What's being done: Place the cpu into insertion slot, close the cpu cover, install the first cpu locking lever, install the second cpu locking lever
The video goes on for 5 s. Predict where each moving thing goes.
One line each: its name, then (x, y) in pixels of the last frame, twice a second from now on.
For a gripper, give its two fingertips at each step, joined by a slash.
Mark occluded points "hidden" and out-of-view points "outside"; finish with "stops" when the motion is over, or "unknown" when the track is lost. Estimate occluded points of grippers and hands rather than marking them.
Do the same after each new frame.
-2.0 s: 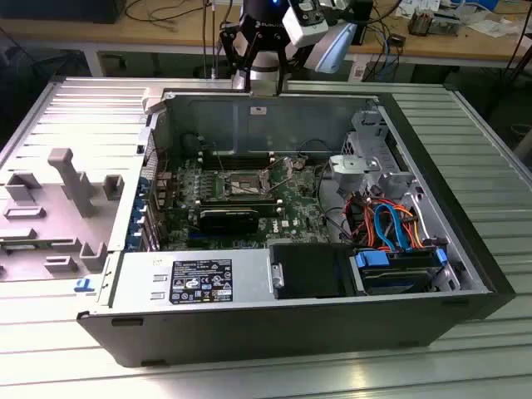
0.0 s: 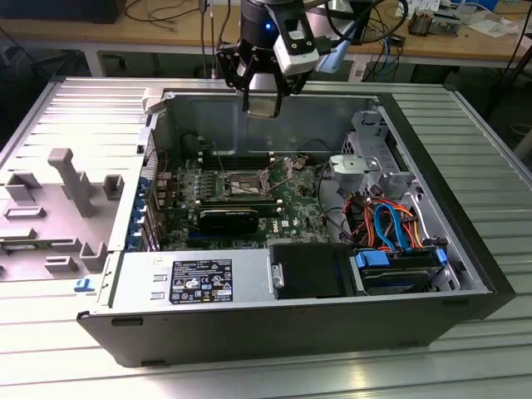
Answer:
silver CPU chip: (262, 108) (262, 111) (261, 114) (261, 118) (261, 121) (261, 124) (260, 127) (260, 131) (259, 135) (259, 139) (258, 143)
gripper: (275, 111)/(248, 109) (275, 113)/(248, 109) (275, 116)/(248, 112) (275, 121)/(249, 116) (275, 125)/(250, 119) (276, 129)/(250, 122) (274, 132)/(249, 125) (273, 136)/(249, 128) (272, 142)/(250, 131) (271, 145)/(251, 134) (270, 149)/(251, 137)

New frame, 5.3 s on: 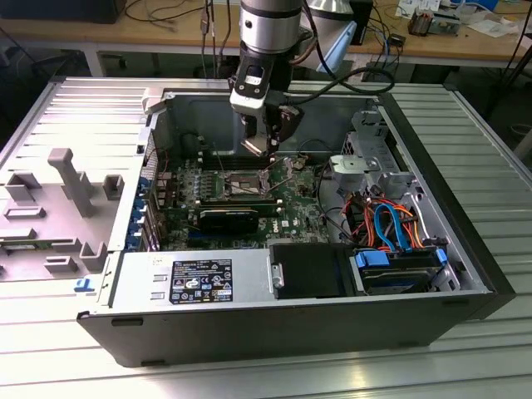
silver CPU chip: (258, 145) (257, 147) (257, 147) (257, 148) (257, 148) (257, 149) (257, 150) (258, 152) (258, 154) stops
gripper: (270, 152)/(252, 139) (268, 153)/(252, 140) (268, 154)/(252, 140) (268, 154)/(252, 140) (268, 154)/(252, 140) (268, 154)/(252, 140) (267, 157)/(253, 142) (268, 159)/(255, 144) (267, 162)/(256, 146) (266, 164)/(256, 148) (265, 167)/(257, 151)

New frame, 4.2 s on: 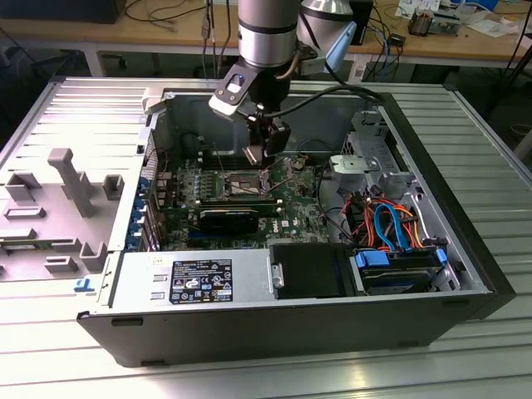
silver CPU chip: (258, 155) (258, 156) (258, 158) (258, 160) (258, 162) (256, 166) (254, 169) (251, 172) (249, 175) stops
gripper: (266, 163)/(256, 147) (265, 165)/(256, 149) (264, 168)/(257, 152) (263, 170)/(258, 154) (260, 173)/(256, 156) (258, 177)/(256, 160) (253, 179)/(250, 163) (250, 182)/(249, 165) (249, 183)/(248, 167) (247, 187)/(246, 171) (246, 188)/(245, 171)

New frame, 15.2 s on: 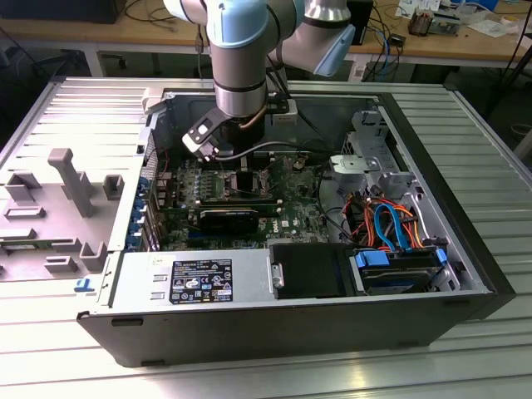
gripper: (245, 195)/(244, 176) (245, 194)/(244, 175) (245, 194)/(244, 175) (245, 192)/(244, 173) (245, 189)/(244, 170) (245, 186)/(244, 167) (245, 186)/(244, 167) (245, 186)/(244, 167) (245, 184)/(244, 169) (244, 181)/(244, 168) (244, 176)/(243, 172)

